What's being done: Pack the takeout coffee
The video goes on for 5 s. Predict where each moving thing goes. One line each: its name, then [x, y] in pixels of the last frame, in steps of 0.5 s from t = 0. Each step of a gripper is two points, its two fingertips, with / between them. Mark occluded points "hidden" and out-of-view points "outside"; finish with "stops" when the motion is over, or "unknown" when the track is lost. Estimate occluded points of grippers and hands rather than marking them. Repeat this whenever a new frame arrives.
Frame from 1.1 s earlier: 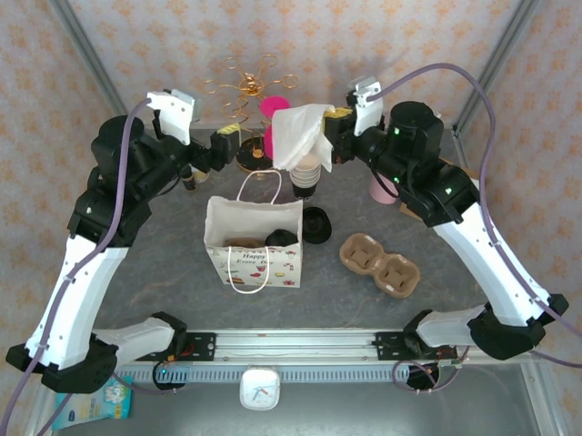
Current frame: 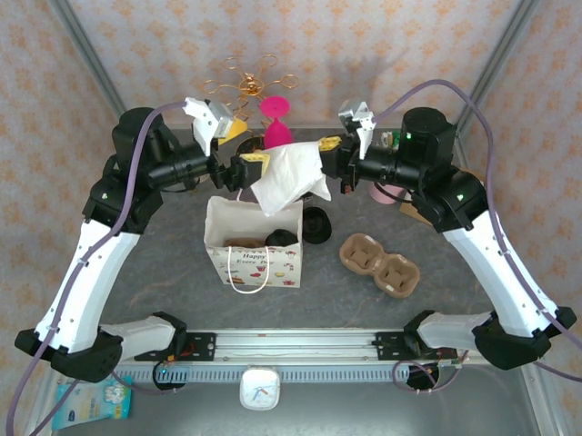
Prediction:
white paper napkin: [290, 175] [283, 178] [276, 180] [269, 183] [258, 191] [253, 206] [256, 207] [259, 208] stops
robot's left gripper: [245, 126]/[267, 155] [278, 159]/[288, 180] [276, 163]/[281, 172] [268, 170]/[268, 170] [251, 186]/[252, 186] [251, 201]/[252, 202] [254, 203]/[254, 204] [257, 201]/[258, 201] [259, 193]/[262, 199] [238, 187]/[251, 203] [229, 184]/[247, 205]
robot's right gripper: [308, 151]/[308, 151] [300, 158]/[300, 158] [303, 157]/[303, 157] [304, 163]/[317, 142] [310, 166]/[330, 143] [293, 176]/[313, 152] [272, 196]/[282, 170] [279, 193]/[279, 193] [274, 201]/[274, 200] [265, 202]/[265, 201] [272, 198]/[272, 198]

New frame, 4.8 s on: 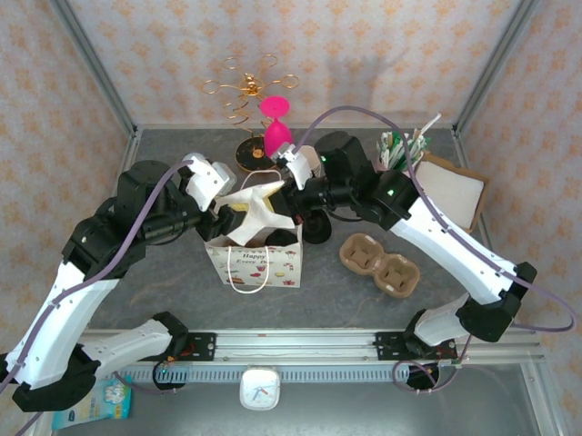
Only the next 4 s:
white paper napkin: [256, 212] [262, 213] [258, 215] [250, 226] [259, 238] [261, 237] stops
robot's left gripper: [230, 186]/[246, 205] [226, 180]/[246, 200] [212, 172]/[236, 187] [200, 172]/[226, 181] [195, 168]/[224, 176] [135, 191]/[168, 175] [143, 240]/[171, 223] [158, 211]/[189, 201] [159, 206]/[191, 197]
robot's right gripper: [266, 200]/[266, 200] [279, 199]/[279, 199] [268, 203]/[268, 203] [264, 214]/[265, 213] [263, 215]/[279, 192] [389, 171]/[425, 182] [416, 219]/[445, 235] [406, 199]/[437, 208] [393, 199]/[423, 205]

